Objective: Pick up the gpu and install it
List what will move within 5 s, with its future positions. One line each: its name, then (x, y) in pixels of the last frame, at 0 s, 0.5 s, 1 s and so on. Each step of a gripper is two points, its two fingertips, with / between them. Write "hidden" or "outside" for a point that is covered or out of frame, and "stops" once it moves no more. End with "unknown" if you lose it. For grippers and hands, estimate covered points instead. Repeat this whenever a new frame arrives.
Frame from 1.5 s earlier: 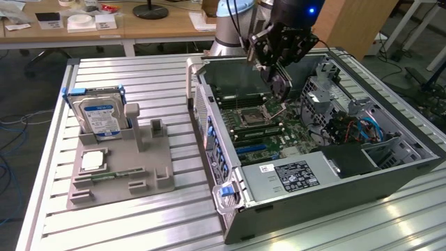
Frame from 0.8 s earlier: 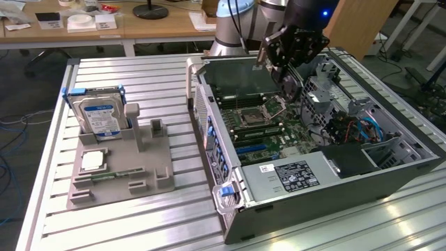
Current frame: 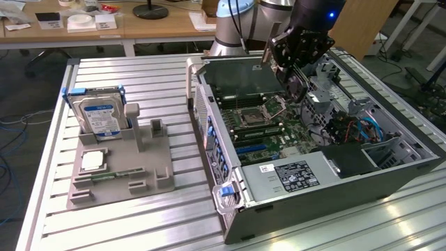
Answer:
graphics card: (289, 78) (288, 77) (286, 75) (285, 74) (283, 73) stops

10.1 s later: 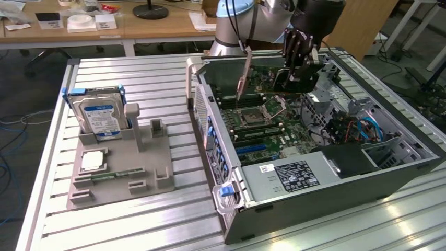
graphics card: (280, 79) (280, 79) (280, 79) (280, 80) (280, 81) (280, 81) (280, 83) (279, 84) (279, 85) (279, 86) (278, 89)

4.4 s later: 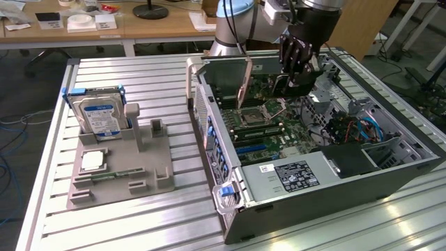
graphics card: (279, 86) (278, 88) (277, 91) (276, 93) (275, 96) (275, 98) (274, 100) stops
gripper: (283, 87)/(286, 93) (281, 90)/(285, 95) (280, 93)/(283, 98) (280, 94)/(283, 100) (280, 96)/(283, 101) (279, 99)/(282, 104) (278, 100)/(282, 106) stops

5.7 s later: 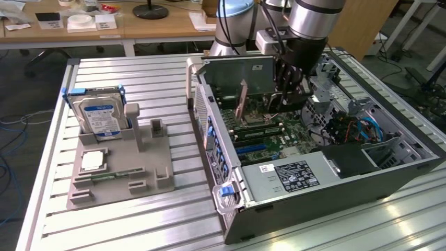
graphics card: (272, 104) (272, 104) (272, 105) (272, 106) (271, 106) (271, 107) (270, 108) (269, 109) (267, 112) stops
gripper: (277, 104)/(280, 109) (277, 104)/(281, 110) (277, 105)/(280, 111) (276, 106)/(280, 112) (276, 106)/(279, 112) (276, 107)/(279, 112) (275, 108)/(278, 113) (274, 109)/(277, 115) (273, 111)/(276, 117) stops

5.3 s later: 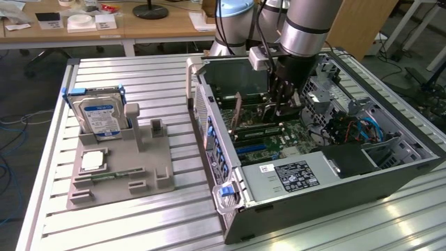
graphics card: (267, 114) (266, 116) (266, 117) (267, 119) (266, 120) (266, 121) (265, 122) (264, 124) (262, 126) (261, 128) (259, 131)
gripper: (272, 114)/(275, 120) (271, 115)/(274, 120) (272, 116)/(274, 122) (272, 118)/(275, 123) (271, 118)/(274, 124) (271, 120)/(274, 126) (272, 122)/(275, 127) (270, 123)/(273, 128) (269, 125)/(272, 131) (267, 127)/(270, 133) (266, 129)/(269, 135)

